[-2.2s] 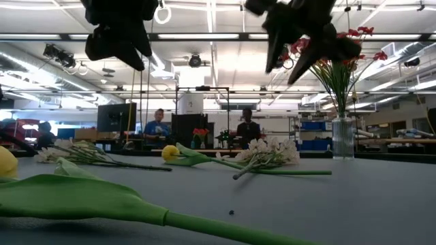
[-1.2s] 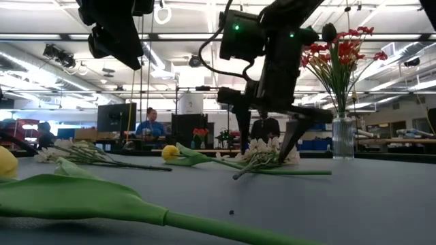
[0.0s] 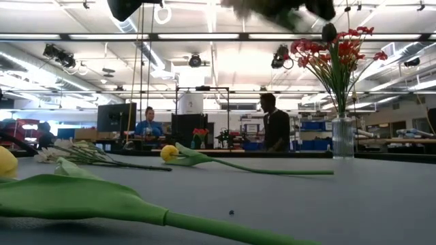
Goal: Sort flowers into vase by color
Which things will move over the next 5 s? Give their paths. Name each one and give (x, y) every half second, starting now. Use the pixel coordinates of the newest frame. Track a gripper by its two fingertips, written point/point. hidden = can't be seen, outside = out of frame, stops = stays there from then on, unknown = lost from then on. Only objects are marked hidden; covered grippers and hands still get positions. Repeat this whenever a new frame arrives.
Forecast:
robot's left gripper: (161, 1)/outside (161, 1)/outside (161, 1)/outside (172, 10)/outside outside stops
robot's right gripper: (263, 23)/(263, 24) outside outside outside outside outside outside stops

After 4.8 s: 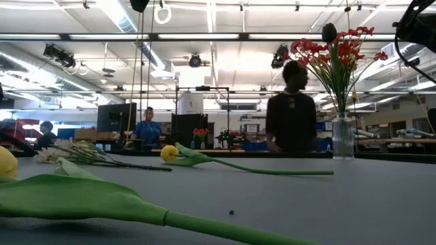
robot's left gripper: outside outside outside outside outside outside outside outside (137, 40)/(137, 27) (104, 57)/(104, 48) (103, 56)/(103, 47)
robot's right gripper: outside outside outside outside outside outside outside outside (198, 21)/(204, 43) (140, 97)/(153, 108) (106, 154)/(126, 155)

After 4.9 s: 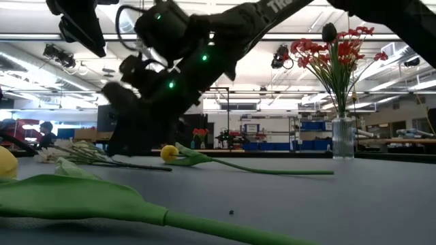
white flower bunch: (84, 155) (87, 155) (139, 157) (143, 158) (144, 157) (135, 133) (160, 58) (201, 15) hidden hidden (232, 41)
robot's left gripper: (103, 57)/(103, 47) (104, 57)/(105, 48) (106, 59)/(107, 50) (106, 58)/(108, 50) (107, 58)/(109, 49) (109, 58)/(112, 49) (102, 33)/(104, 21) (120, 3)/outside outside outside outside
robot's right gripper: (109, 148)/(129, 150) (129, 172)/(137, 171) (187, 170)/(189, 170) (140, 153)/(162, 153) (152, 171)/(163, 169) (154, 138)/(155, 138) (162, 68)/(163, 69) outside outside outside (250, 44)/(250, 45)

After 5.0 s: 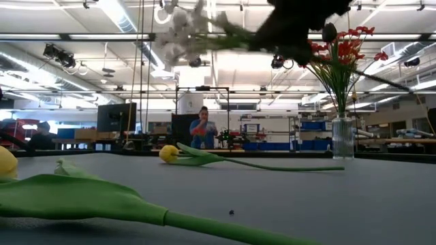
white flower bunch: (232, 41) (232, 147) (211, 108) (191, 70) (170, 31) hidden hidden hidden hidden hidden hidden
robot's right gripper: (250, 44)/(250, 45) (260, 150)/(261, 151) (248, 159)/(248, 164) (230, 174)/(232, 174) (185, 40)/(185, 42) outside outside outside outside stops

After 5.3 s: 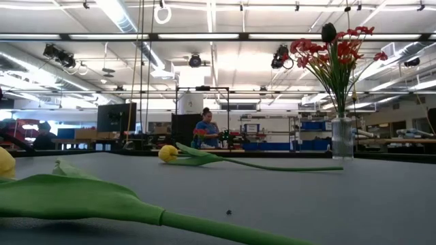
robot's right gripper: outside outside outside outside outside outside outside outside outside/(315, 24) (239, 89)/(243, 103) (197, 138)/(206, 143)

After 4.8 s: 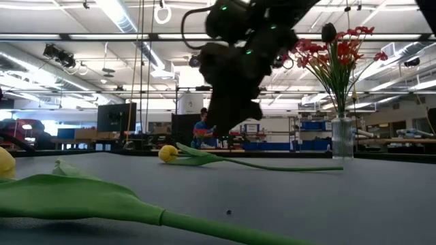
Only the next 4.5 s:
yellow tulip: (217, 159) (217, 159) (220, 159) (215, 122) (236, 31) hidden hidden hidden hidden hidden
robot's right gripper: (209, 126)/(217, 134) (195, 153)/(204, 157) (199, 164)/(207, 167) (188, 129)/(189, 130) (201, 30)/(202, 32) outside outside outside outside outside

